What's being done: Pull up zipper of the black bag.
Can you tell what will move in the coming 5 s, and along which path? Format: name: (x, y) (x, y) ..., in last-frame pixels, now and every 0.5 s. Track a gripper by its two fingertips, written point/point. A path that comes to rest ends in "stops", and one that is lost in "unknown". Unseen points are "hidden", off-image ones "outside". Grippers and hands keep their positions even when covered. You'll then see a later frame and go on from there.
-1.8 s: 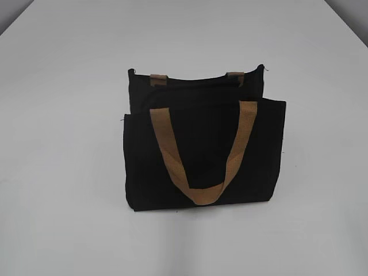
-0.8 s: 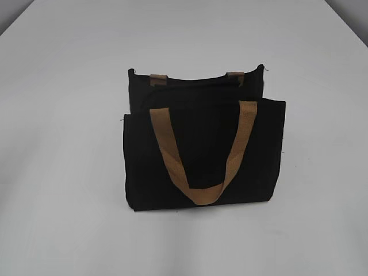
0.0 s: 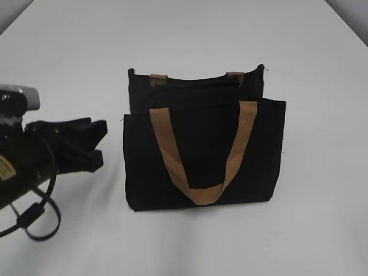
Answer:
robot's left gripper: (91, 123)/(105, 126) (113, 157)/(128, 168) (129, 145)/(144, 154) (136, 140)/(140, 142) (116, 151)/(135, 163) (132, 148)/(150, 160) (135, 149)/(145, 159) (133, 141)/(133, 141) (112, 129)/(112, 129) (112, 126)/(112, 127) (102, 155)/(108, 158)
robot's right gripper: outside outside outside outside outside outside outside outside (358, 194)/outside (189, 150)/(198, 124) (134, 158)/(143, 133)

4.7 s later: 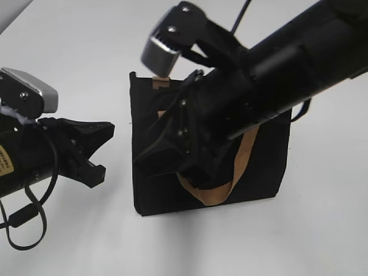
robot's left gripper: (111, 129)/(111, 129) (101, 164)/(118, 175) (127, 162)/(145, 178) (145, 157)/(153, 163) (128, 146)/(130, 147) (116, 142)/(118, 143) (116, 136)/(117, 137) (115, 132)/(116, 134) (111, 131)/(113, 132) (105, 135)/(106, 137) (101, 134)/(103, 135)
robot's right gripper: (142, 163)/(152, 138) (136, 150)/(146, 123) (156, 144)/(165, 118) (156, 142)/(165, 117) (142, 117)/(155, 94) (112, 145)/(121, 117) (83, 98)/(90, 72) (91, 128)/(91, 103) (101, 118)/(102, 98) (109, 107)/(109, 107) (107, 99)/(109, 92)

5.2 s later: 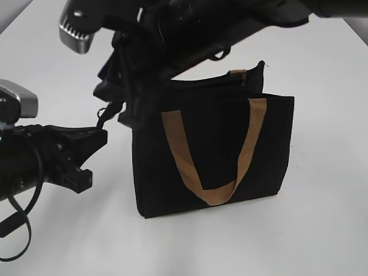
robot's left gripper: (103, 135)/(105, 136) (101, 129)/(103, 130) (85, 105)/(87, 107) (84, 99)/(86, 102) (84, 95)/(86, 97) (82, 94)/(84, 96) (81, 94)/(82, 96) (81, 93)/(82, 96) (81, 93)/(82, 96) (81, 93)/(82, 96) (74, 93)/(75, 95)
robot's right gripper: (101, 87)/(105, 72) (94, 67)/(100, 52) (106, 76)/(112, 61) (98, 83)/(105, 70) (90, 89)/(97, 77) (99, 82)/(100, 81) (118, 70)/(118, 70) (99, 80)/(107, 67) (100, 90)/(106, 80) (105, 88)/(105, 88) (133, 76)/(133, 76)

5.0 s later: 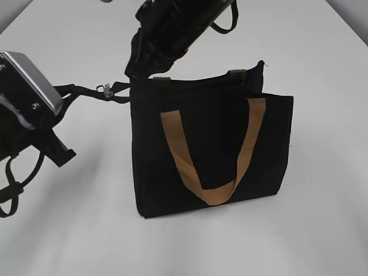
robot's left gripper: (74, 93)/(75, 95) (71, 83)/(72, 86) (63, 60)/(65, 63) (62, 58)/(64, 60) (61, 58)/(64, 60) (61, 58)/(63, 60) (61, 58)/(63, 60) (61, 58)/(63, 60) (58, 60)/(60, 62) (62, 74)/(64, 76) (72, 91)/(74, 92)
robot's right gripper: (133, 76)/(133, 76) (114, 62)/(119, 57) (92, 58)/(104, 50) (104, 65)/(114, 56) (126, 62)/(133, 52) (123, 69)/(127, 56) (121, 73)/(124, 60) (116, 89)/(118, 76) (114, 78)/(115, 77) (133, 68)/(133, 67) (136, 62)/(136, 61)

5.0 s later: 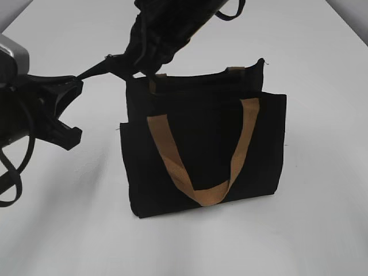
black bag with brown handles: (202, 139) (186, 144) (177, 150) (174, 152) stops
robot's left gripper: (71, 90)/(73, 91) (58, 81)/(60, 82) (32, 60)/(34, 61) (30, 56)/(33, 57) (31, 54)/(33, 55) (31, 54)/(33, 55) (31, 54)/(33, 55) (31, 54)/(33, 55) (31, 54)/(33, 55) (31, 54)/(33, 55) (33, 61)/(35, 62)
robot's right gripper: (134, 60)/(135, 59) (128, 63)/(129, 62) (118, 71)/(122, 62) (104, 65)/(109, 49) (91, 70)/(95, 55) (91, 77)/(95, 63) (90, 65)/(94, 51) (91, 72)/(94, 58) (90, 76)/(92, 66) (92, 74)/(92, 74) (121, 64)/(121, 64)

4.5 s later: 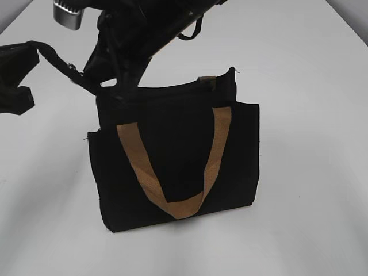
robot's left gripper: (31, 54)/(33, 55) (33, 61)/(35, 62) (22, 44)/(24, 46) (21, 39)/(24, 40) (21, 38)/(24, 39) (21, 38)/(23, 39) (21, 38)/(23, 39) (22, 43)/(25, 45) (32, 88)/(34, 89) (35, 124)/(37, 124) outside/(0, 128)
robot's right gripper: (91, 74)/(91, 74) (121, 63)/(121, 63) (91, 59)/(94, 47) (91, 60)/(93, 46) (85, 63)/(87, 48) (88, 61)/(88, 58) (90, 62)/(90, 62) (111, 70)/(111, 70) (125, 62)/(125, 62) (151, 77)/(151, 77) (184, 78)/(184, 78)

